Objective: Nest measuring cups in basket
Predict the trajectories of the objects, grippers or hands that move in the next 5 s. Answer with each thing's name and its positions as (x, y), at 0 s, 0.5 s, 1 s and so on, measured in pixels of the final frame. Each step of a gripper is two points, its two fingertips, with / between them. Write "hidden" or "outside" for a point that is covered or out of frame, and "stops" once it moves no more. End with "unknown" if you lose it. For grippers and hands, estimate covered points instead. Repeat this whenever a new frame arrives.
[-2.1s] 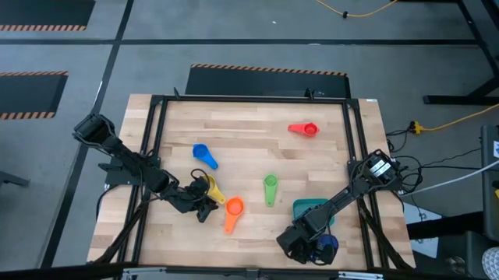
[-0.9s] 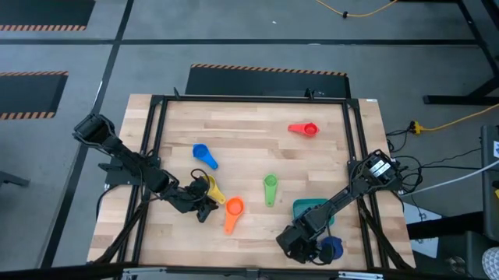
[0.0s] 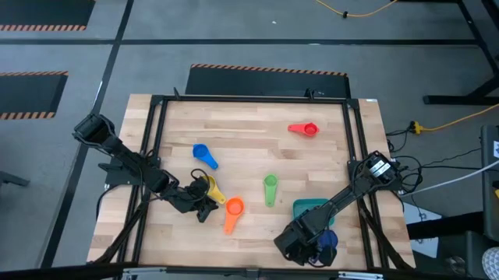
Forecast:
robot's left gripper: (217, 204)/(219, 208) (217, 204)/(219, 208) (219, 202)/(221, 206) (224, 204)/(225, 208) (224, 203)/(225, 207) (226, 199)/(227, 203) stops
robot's right gripper: (312, 258)/(310, 257) (312, 259)/(309, 257) (307, 266)/(303, 259) (315, 272)/(310, 266) (315, 272)/(310, 266) (323, 270)/(318, 263) (320, 265)/(317, 257) (319, 264)/(315, 257) (324, 269)/(317, 259) (325, 271)/(316, 257) (319, 268)/(309, 253)

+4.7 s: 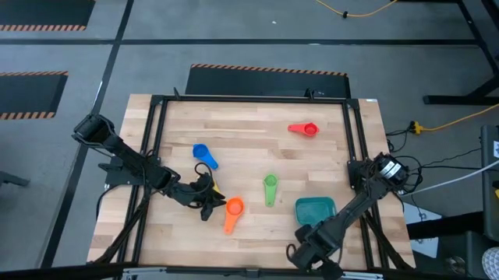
dark blue measuring cup: hidden (324, 243) (324, 243) (324, 243) (325, 243) (324, 247) (314, 245) (280, 234) (253, 240) (241, 234) (229, 227)
robot's left gripper: (226, 199)/(227, 203) (226, 199)/(227, 203) (226, 199)/(227, 203) (226, 199)/(227, 203) (226, 199)/(227, 203) (226, 199)/(227, 203) (226, 198)/(227, 203) (228, 198)/(229, 203) (234, 199)/(233, 204) (232, 199)/(230, 206) (225, 207)/(221, 213)
robot's right gripper: (322, 269)/(313, 254) (319, 268)/(309, 253) (316, 264)/(308, 250) (316, 261)/(309, 251) (314, 259)/(310, 253) (310, 264)/(306, 257) (300, 267)/(295, 260) (263, 247)/(260, 240) (240, 259)/(238, 251) (231, 261)/(230, 253) (220, 256)/(218, 248)

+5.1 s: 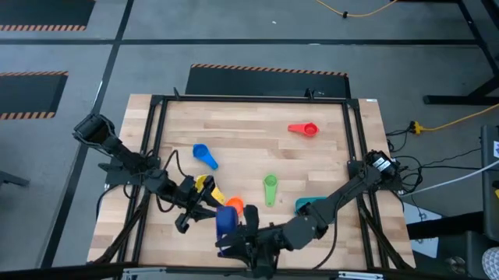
dark blue measuring cup: (226, 226) (224, 225) (221, 223) (220, 221) (219, 220) (217, 221) (218, 222) (220, 225) (225, 214) (228, 193) (217, 181)
robot's left gripper: (224, 209)/(220, 215) (224, 208)/(220, 215) (223, 206)/(219, 212) (224, 204)/(221, 209) (223, 205)/(222, 207) (223, 205)/(222, 208) (224, 207)/(223, 208) (222, 214)/(222, 216) (225, 202)/(225, 203) (227, 181)/(227, 182) (202, 172)/(203, 172)
robot's right gripper: (218, 253)/(217, 245) (217, 251)/(215, 243) (214, 248)/(212, 240) (213, 246)/(210, 237) (213, 246)/(210, 237) (211, 236)/(209, 222) (222, 251)/(220, 236) (270, 266)/(267, 252) (304, 246)/(299, 232) (307, 226)/(303, 212) (306, 227)/(302, 214)

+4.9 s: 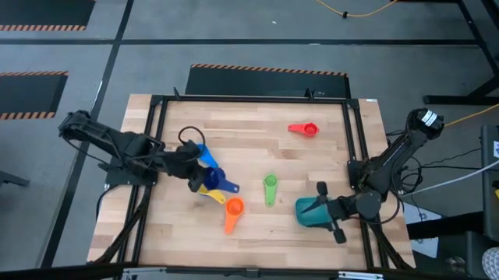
dark blue measuring cup: (218, 180) (214, 184) (210, 187) (209, 187) (209, 187) (209, 187) (209, 187) (209, 187) hidden hidden hidden
robot's left gripper: (208, 172)/(209, 173) (193, 175)/(194, 176) (197, 176)/(198, 177) (199, 176)/(200, 178) (199, 175)/(201, 177) (205, 174)/(208, 178) (235, 176)/(237, 180) (243, 174)/(246, 180) (251, 195)/(251, 204) (242, 190)/(243, 198) (237, 189)/(238, 198)

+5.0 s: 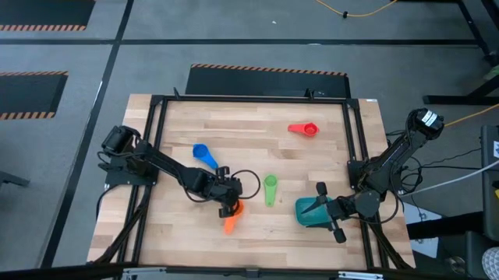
orange measuring cup: (233, 213) (233, 214) (233, 214) (233, 214) (242, 215) (253, 210) (246, 201) (224, 197) (215, 191) (210, 188) (209, 187)
robot's left gripper: (237, 189)/(238, 198) (234, 195)/(235, 203) (235, 196)/(236, 202) (237, 199)/(238, 200) (245, 199)/(245, 199) (259, 195)/(259, 195) (247, 180)/(247, 181) (212, 179)/(213, 180) (204, 178)/(204, 178) (196, 174)/(197, 174) (196, 175)/(196, 176)

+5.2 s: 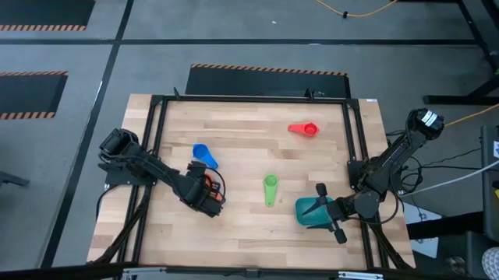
robot's left gripper: (196, 176)/(197, 176) (197, 177)/(199, 177) (195, 175)/(201, 177) (198, 168)/(204, 172) (197, 150)/(202, 154) (192, 142)/(198, 145) (191, 143)/(197, 146) (190, 148)/(196, 151) (192, 145)/(197, 148) (187, 149)/(193, 151) (188, 150)/(193, 153)

